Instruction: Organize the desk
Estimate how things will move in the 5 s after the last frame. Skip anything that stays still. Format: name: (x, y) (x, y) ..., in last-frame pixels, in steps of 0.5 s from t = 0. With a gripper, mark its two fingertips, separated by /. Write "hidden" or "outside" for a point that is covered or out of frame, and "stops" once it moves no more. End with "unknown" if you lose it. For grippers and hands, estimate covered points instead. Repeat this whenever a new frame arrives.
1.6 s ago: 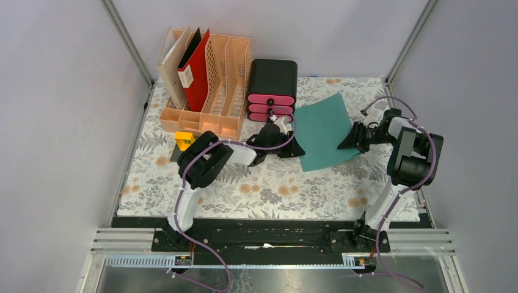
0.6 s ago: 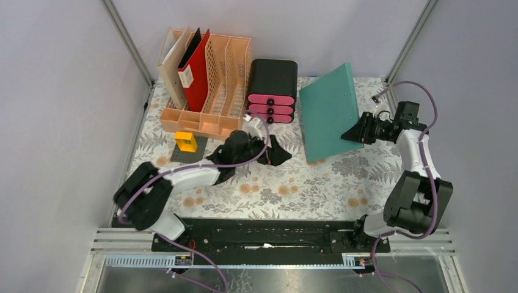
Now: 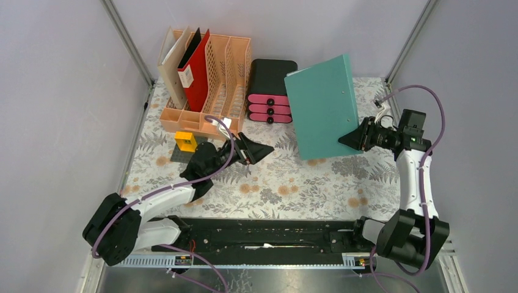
teal folder: (324, 109) (320, 107) (316, 106) (312, 109) (310, 112) (305, 108) (300, 111) (288, 127) (274, 135) (253, 127) (233, 110)
robot's left gripper: (263, 146)/(273, 147) (294, 125)/(303, 123) (310, 116)/(326, 108) (305, 105)/(325, 94) (299, 106)/(320, 94) (305, 99)/(308, 97) (294, 108)/(297, 106) (278, 126)/(281, 125) (265, 137)/(268, 139) (243, 129)/(246, 131) (223, 117)/(228, 119)
robot's right gripper: (338, 139)/(341, 138) (339, 137)/(342, 136) (334, 139)/(338, 136) (329, 141)/(333, 138) (330, 138)/(334, 134) (328, 139)/(331, 134) (311, 159)/(323, 136) (307, 181)/(313, 154) (309, 182)/(317, 157) (312, 173)/(323, 150) (313, 173)/(325, 150)

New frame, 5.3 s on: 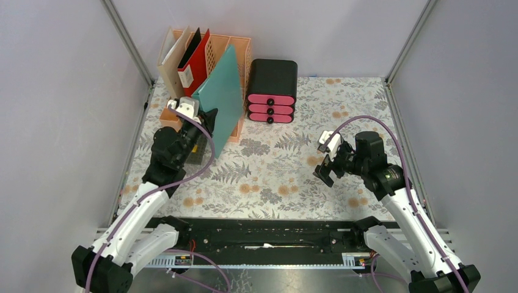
teal folder: (220, 99) (212, 84) (210, 75) (209, 66) (208, 62) (207, 63) (207, 65) (208, 69) stops
robot's left gripper: (212, 106)/(216, 108) (197, 87)/(202, 88) (198, 75)/(202, 76) (198, 65)/(202, 66) (203, 66)/(207, 67) (202, 66)/(206, 67) (204, 70)/(207, 71) (205, 74)/(209, 74) (193, 70)/(210, 71) (179, 84)/(198, 80) (183, 110)/(201, 110)
robot's right gripper: (313, 173)/(325, 150) (313, 172)/(325, 150) (313, 172)/(325, 150) (313, 172)/(325, 150) (314, 172)/(326, 150) (314, 172)/(325, 151) (314, 172)/(325, 151) (314, 172)/(325, 151) (314, 173)/(325, 151) (314, 172)/(326, 150) (322, 161)/(338, 139)

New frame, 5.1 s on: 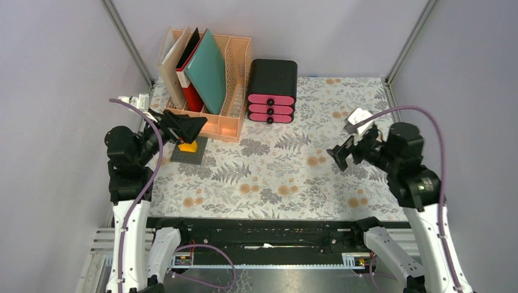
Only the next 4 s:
robot's left gripper: (190, 115)/(206, 116) (197, 127)/(213, 134) (193, 129)/(211, 137) (190, 131)/(209, 139) (190, 132)/(209, 141) (189, 133)/(209, 141) (189, 133)/(209, 142) (189, 134)/(209, 142) (194, 118)/(212, 124)
robot's right gripper: (327, 149)/(347, 127) (340, 140)/(367, 119) (341, 144)/(368, 125) (340, 147)/(366, 128) (339, 147)/(365, 128) (338, 148)/(363, 129) (338, 148)/(363, 129) (338, 147)/(363, 128) (326, 107)/(350, 91)

